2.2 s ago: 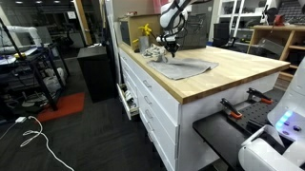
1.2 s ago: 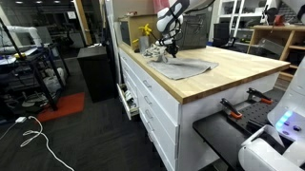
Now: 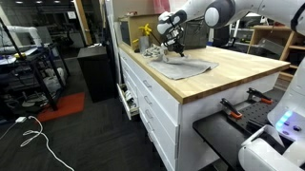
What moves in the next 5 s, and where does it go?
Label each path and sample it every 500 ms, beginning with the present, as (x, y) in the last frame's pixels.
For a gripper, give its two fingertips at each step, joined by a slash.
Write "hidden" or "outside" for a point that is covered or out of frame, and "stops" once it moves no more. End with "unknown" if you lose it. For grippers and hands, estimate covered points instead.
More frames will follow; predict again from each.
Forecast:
grey cloth: (182, 67) (182, 67) (183, 67) (185, 66) stops
gripper: (183, 57)/(183, 57) (187, 56)/(187, 56) (190, 56)/(190, 56) (195, 55)/(195, 55) (199, 55)/(199, 55) (199, 55)/(198, 56) (195, 55)/(189, 56) (195, 56)/(190, 57) (195, 56)/(193, 56) (196, 56)/(196, 56) (199, 56)/(199, 56)

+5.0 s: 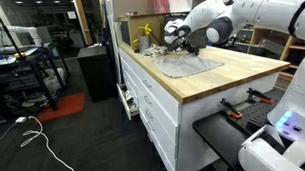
gripper: (199, 56)/(199, 56) (200, 56)/(200, 56) (201, 55)/(201, 55) (201, 55)/(201, 55) (202, 54)/(199, 55) (204, 52)/(199, 53) (205, 50)/(200, 51) (206, 48)/(200, 49) (205, 48)/(199, 48) (212, 45)/(205, 44) (214, 41)/(206, 41)

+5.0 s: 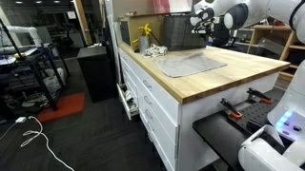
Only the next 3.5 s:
gripper: (214, 41)/(206, 41) (220, 37)/(211, 38) (224, 34)/(214, 36) (229, 28)/(218, 30) (237, 22)/(225, 25) (245, 16)/(231, 19) (247, 10)/(232, 11) (247, 4)/(232, 4)

